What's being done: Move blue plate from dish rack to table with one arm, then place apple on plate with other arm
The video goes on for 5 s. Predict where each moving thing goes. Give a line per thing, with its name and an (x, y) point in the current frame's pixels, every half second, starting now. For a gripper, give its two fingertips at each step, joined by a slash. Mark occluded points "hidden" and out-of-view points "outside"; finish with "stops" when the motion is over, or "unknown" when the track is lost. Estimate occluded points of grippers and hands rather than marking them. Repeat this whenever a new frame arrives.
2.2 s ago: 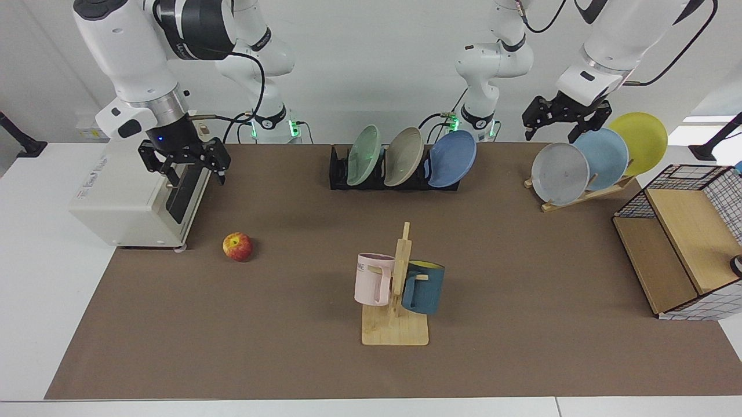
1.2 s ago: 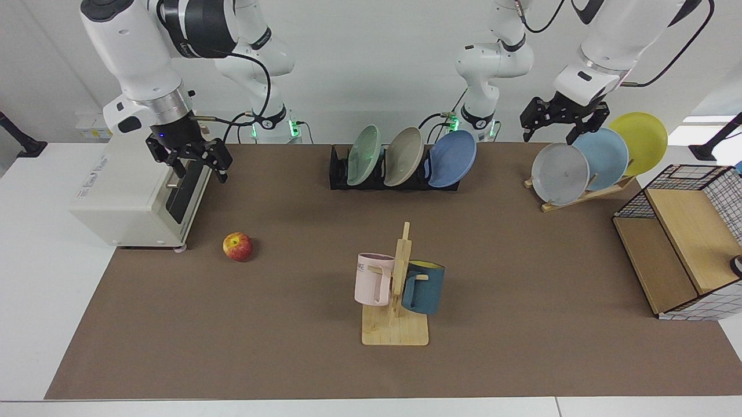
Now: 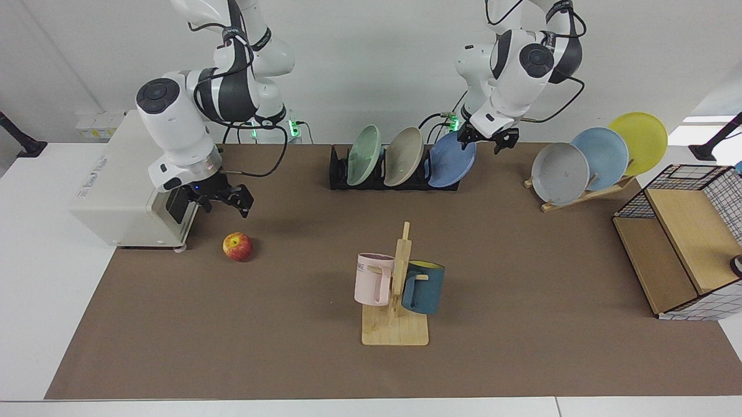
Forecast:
blue plate: (451, 159) (450, 158) (450, 153) (464, 148) (480, 158) (454, 190) (428, 214) (420, 214) (414, 216) (411, 225) (415, 226)
red apple: (236, 247) (236, 247) (236, 247) (236, 247) (235, 247) (231, 242) (221, 223) (221, 201) (237, 189) (258, 186) (272, 184)
left gripper: (209, 211)/(245, 217) (217, 226)/(252, 230) (221, 240)/(251, 245) (222, 246)/(251, 252) (223, 246)/(252, 253) (218, 241)/(248, 248) (206, 220)/(240, 228) (203, 197)/(241, 205) (219, 186)/(257, 194) (241, 183)/(278, 191) (253, 182)/(290, 189)
right gripper: (463, 147)/(496, 153) (460, 150)/(476, 154) (465, 142)/(472, 145) (480, 134)/(487, 138) (504, 144)/(508, 147) (479, 177)/(481, 182) (451, 202)/(454, 207) (443, 203)/(447, 208) (439, 205)/(442, 209) (435, 209)/(446, 212) (432, 209)/(451, 211)

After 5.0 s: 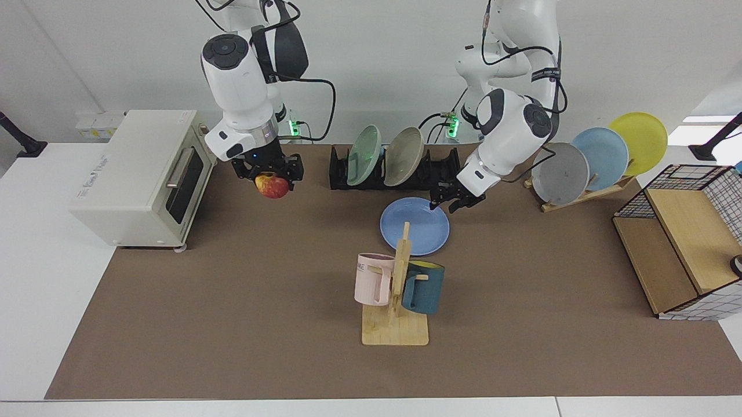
red apple: (272, 184) (285, 186) (322, 195) (363, 196) (400, 196) (416, 208) (418, 219) stops
left gripper: (254, 182)/(291, 189) (267, 184)/(303, 191) (306, 194)/(340, 198) (348, 196)/(380, 198) (385, 197)/(416, 197) (402, 210)/(432, 209) (403, 220)/(434, 220) (396, 218)/(432, 218) (351, 218)/(390, 217) (267, 223)/(310, 222) (207, 199)/(253, 200)
right gripper: (431, 209)/(451, 211) (471, 187)/(506, 192) (510, 167)/(551, 172) (533, 153)/(577, 157) (541, 149)/(586, 152) (547, 149)/(592, 152) stops

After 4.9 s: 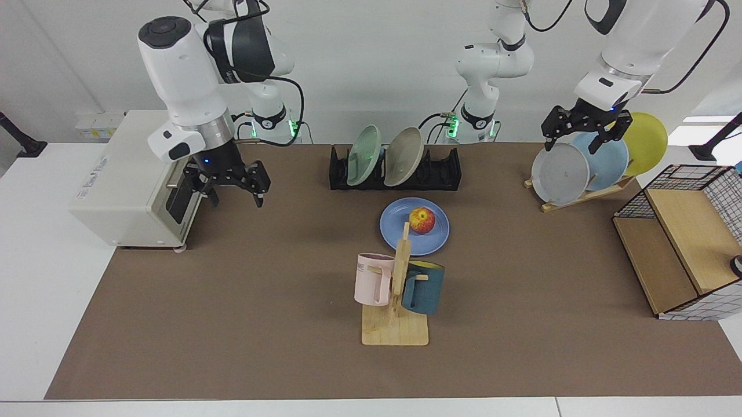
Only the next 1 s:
left gripper: (216, 205)/(260, 206) (172, 184)/(219, 183) (171, 169)/(217, 168)

